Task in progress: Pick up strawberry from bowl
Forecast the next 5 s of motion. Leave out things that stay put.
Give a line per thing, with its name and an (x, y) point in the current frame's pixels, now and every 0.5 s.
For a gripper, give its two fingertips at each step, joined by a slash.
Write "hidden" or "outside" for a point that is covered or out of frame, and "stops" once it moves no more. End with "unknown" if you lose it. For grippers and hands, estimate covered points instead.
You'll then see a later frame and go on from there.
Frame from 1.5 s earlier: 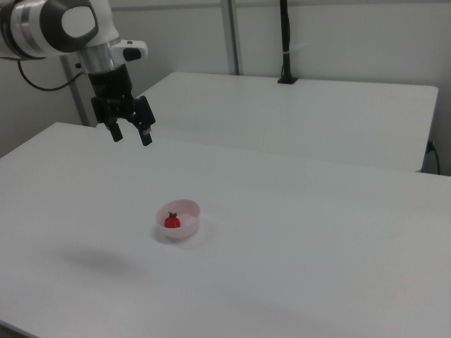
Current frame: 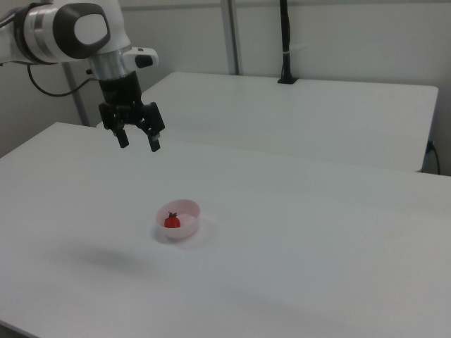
gripper: (156, 150)/(128, 147) (164, 153)/(135, 150) (168, 154)/(140, 151) (173, 155)/(145, 152) (175, 158)/(147, 154) (179, 162)/(151, 158) (180, 173)/(157, 168) (179, 191)/(159, 190) (191, 208)/(167, 212) (191, 219)/(165, 224) (192, 222)/(168, 226)

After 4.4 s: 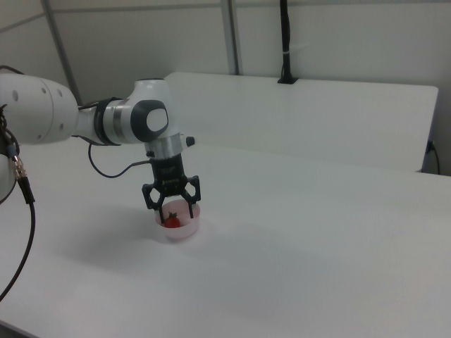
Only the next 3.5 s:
red strawberry: (172, 223) (175, 221) (178, 218) (182, 213) (194, 197) (239, 223) (252, 229) (256, 230)
gripper: (192, 218)/(166, 223) (192, 220)/(167, 225) (188, 226)/(172, 229) (190, 215)/(174, 218) (205, 197)/(189, 199) (255, 225)/(240, 224) (269, 228)/(247, 224) (235, 183)/(205, 180)

